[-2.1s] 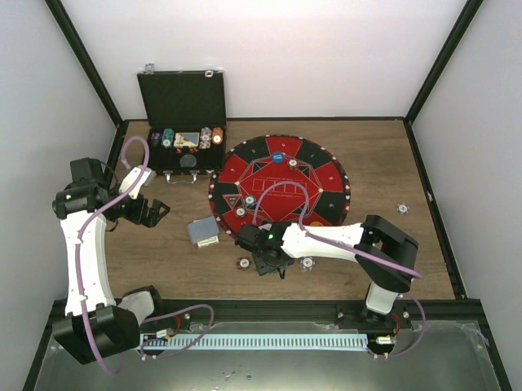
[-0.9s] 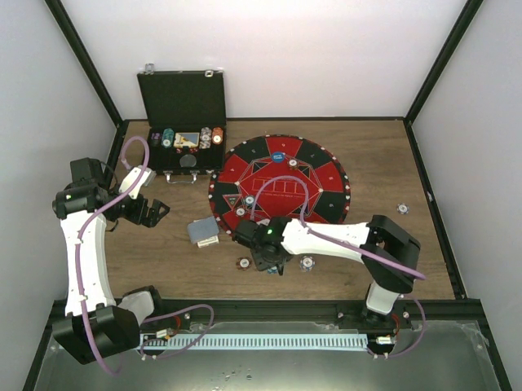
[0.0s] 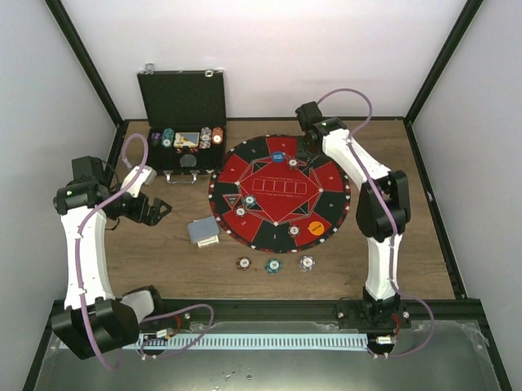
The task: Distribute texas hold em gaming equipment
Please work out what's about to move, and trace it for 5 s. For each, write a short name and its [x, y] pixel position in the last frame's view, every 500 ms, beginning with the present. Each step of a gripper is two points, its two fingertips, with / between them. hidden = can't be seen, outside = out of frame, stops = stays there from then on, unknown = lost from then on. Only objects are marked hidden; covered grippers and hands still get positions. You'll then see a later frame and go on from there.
robot's right gripper: [302, 154]/[314, 155] [300, 160]/[311, 161] [296, 156]/[313, 158] [302, 155]/[323, 158] [265, 247]/[291, 241] [257, 271]/[283, 264] [264, 271]/[279, 267] [265, 272]/[284, 267] [266, 269]/[280, 265] [266, 269]/[279, 266] [264, 261]/[276, 257]

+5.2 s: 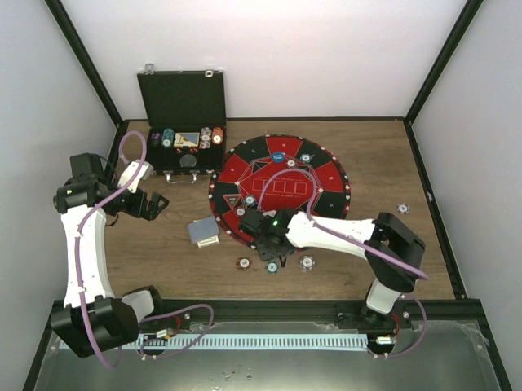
robot's right gripper: [268, 251]/[280, 248] [295, 214]/[308, 213] [297, 216]/[309, 215] [297, 220]/[312, 219] [289, 219]/[310, 218] [294, 259]/[318, 258] [294, 259]/[316, 258] [299, 261]/[318, 260] [299, 261]/[316, 260] [301, 261]/[315, 260] [298, 255]/[311, 254]

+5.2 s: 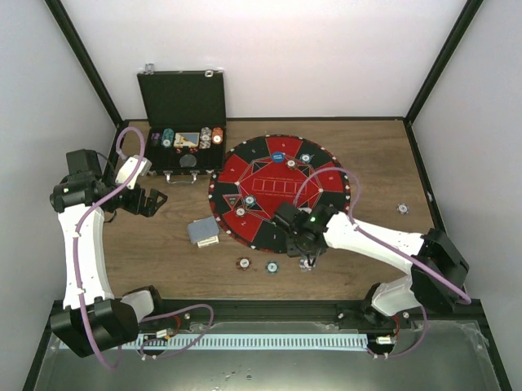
robot's right gripper: [294, 248]/[307, 247] [251, 222]/[263, 219] [238, 223]/[250, 220] [237, 223]/[256, 218] [278, 241]/[302, 237] [294, 257]/[319, 256] [294, 261]/[317, 260] [301, 262]/[313, 262] stops

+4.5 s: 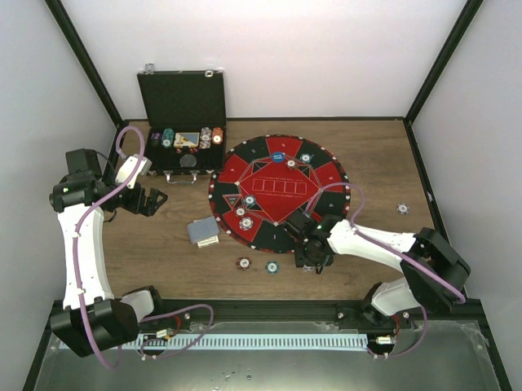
purple and white poker chip: [308, 264] [308, 264] [308, 256] [282, 192] [277, 178] [274, 169] stops
robot's right gripper: [300, 261]/[316, 260] [302, 261]/[315, 260] [298, 248]/[311, 247] [277, 186]/[289, 186] [267, 173]/[278, 173] [269, 168]/[281, 168] [265, 163]/[282, 163] [268, 199]/[289, 196] [295, 255]/[321, 254] [294, 265]/[317, 264] [299, 265]/[312, 265]

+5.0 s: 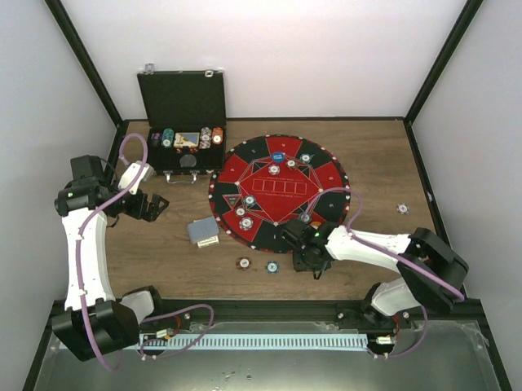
robot's left gripper: [141, 192]/[168, 203] [141, 192]/[168, 204] [141, 192]/[168, 204] [141, 192]/[168, 204] [142, 194]/[168, 206] [150, 213]/[172, 230] [173, 224]/[186, 248] [182, 225]/[189, 251] [175, 224]/[183, 250] [171, 223]/[180, 248] [169, 223]/[179, 249]
robot's right gripper: [299, 265]/[312, 265] [298, 265]/[313, 264] [300, 264]/[313, 264] [297, 244]/[310, 244] [319, 211]/[331, 212] [319, 210]/[334, 212] [302, 197]/[331, 201] [262, 212]/[279, 212] [224, 218]/[232, 217] [221, 223]/[228, 222] [215, 224]/[222, 223]

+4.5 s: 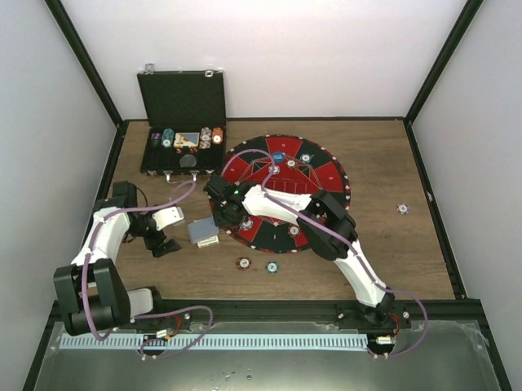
robot's left gripper: [170, 223]/[180, 248] [169, 223]/[179, 250] [172, 225]/[181, 252] [181, 223]/[189, 249] [184, 222]/[193, 247] [184, 224]/[193, 249] [185, 223]/[193, 245] [186, 222]/[194, 246] [188, 223]/[194, 246] [190, 226]/[194, 245] [190, 226]/[194, 242]
robot's right gripper: [220, 223]/[227, 222] [215, 224]/[222, 223] [213, 224]/[225, 222] [223, 213]/[244, 212] [229, 219]/[250, 218] [230, 217]/[250, 216] [233, 219]/[252, 217] [237, 222]/[256, 221] stops

